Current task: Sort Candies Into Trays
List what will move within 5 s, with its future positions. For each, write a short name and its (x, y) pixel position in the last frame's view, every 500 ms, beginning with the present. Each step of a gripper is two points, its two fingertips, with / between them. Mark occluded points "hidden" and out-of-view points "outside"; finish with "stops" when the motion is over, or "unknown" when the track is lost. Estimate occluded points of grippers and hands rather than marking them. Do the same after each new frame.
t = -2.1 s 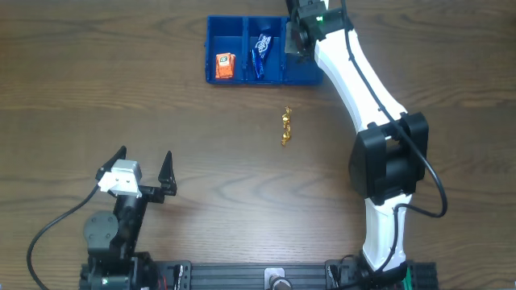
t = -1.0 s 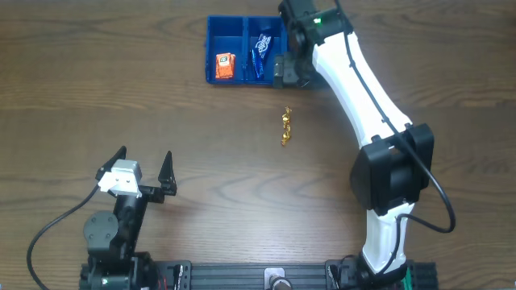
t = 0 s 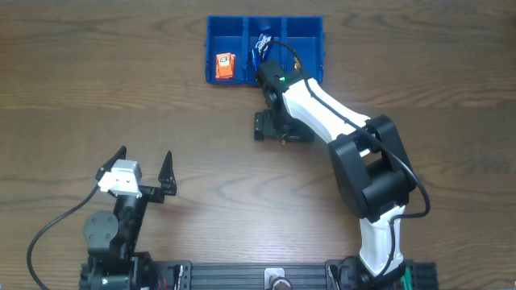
gold wrapped candy: (285, 136) (285, 136) (285, 136) (285, 136) (286, 136) hidden hidden hidden hidden hidden (307, 75)
robot's right gripper: (265, 134)/(299, 136) (274, 126)/(305, 128) (278, 128)/(297, 129) (281, 131)/(296, 133) (285, 131)/(290, 132) (283, 105)/(288, 105) (302, 35)/(307, 35) (296, 48)/(323, 49) (291, 59)/(329, 60) (271, 94)/(310, 94) (269, 113)/(305, 113)

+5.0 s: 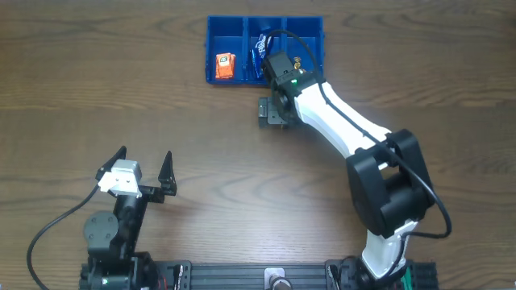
gold wrapped candy: (286, 118) hidden hidden hidden hidden hidden hidden hidden hidden (308, 52) (308, 52)
robot's right gripper: (269, 113)/(305, 114) (268, 115)/(299, 117) (275, 113)/(294, 115) (279, 113)/(294, 115) (286, 113)/(290, 114) (286, 111)/(290, 112) (318, 19)/(322, 20) (311, 29)/(315, 30) (295, 30)/(333, 31) (352, 25)/(402, 29) (403, 123)/(458, 134)

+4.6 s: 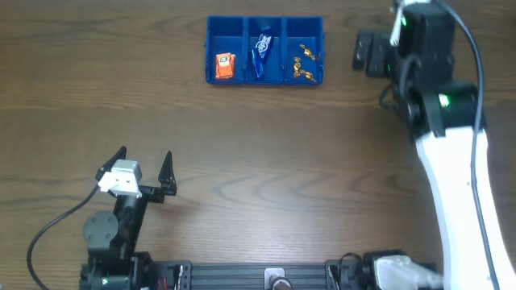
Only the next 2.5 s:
robot's right gripper: (366, 31)/(419, 36) (398, 131)/(452, 140) (364, 152)/(411, 150) (354, 145)/(398, 142) (349, 148)/(392, 143) (349, 148)/(392, 143)

